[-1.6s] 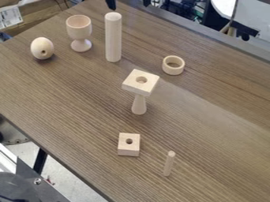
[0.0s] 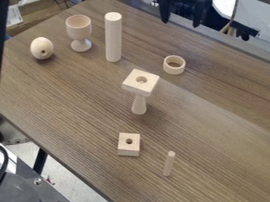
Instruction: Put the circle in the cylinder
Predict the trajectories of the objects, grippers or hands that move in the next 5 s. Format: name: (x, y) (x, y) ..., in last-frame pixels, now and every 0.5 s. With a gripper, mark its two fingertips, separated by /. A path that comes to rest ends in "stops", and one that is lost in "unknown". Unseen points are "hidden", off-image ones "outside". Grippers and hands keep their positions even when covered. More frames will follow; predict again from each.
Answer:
wooden ring: (174, 65) (174, 65) (174, 65) (174, 65) (174, 65) (174, 65) (176, 61) (177, 44) (173, 0) hidden hidden
black robot gripper: (165, 23)/(195, 27) (163, 39)/(193, 44) (154, 56)/(183, 63) (157, 59)/(186, 67) (159, 57)/(188, 65) (159, 63)/(188, 70) (161, 66)/(188, 72) (163, 48)/(189, 54) (160, 0)/(188, 3) outside outside

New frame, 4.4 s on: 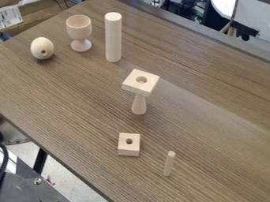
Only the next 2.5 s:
wooden ring: hidden hidden (123, 6) (120, 7) (116, 9) (115, 9)
black robot gripper: outside outside (107, 14)/(138, 13) (105, 16)/(135, 15) (102, 17)/(131, 16) (101, 17)/(130, 16)

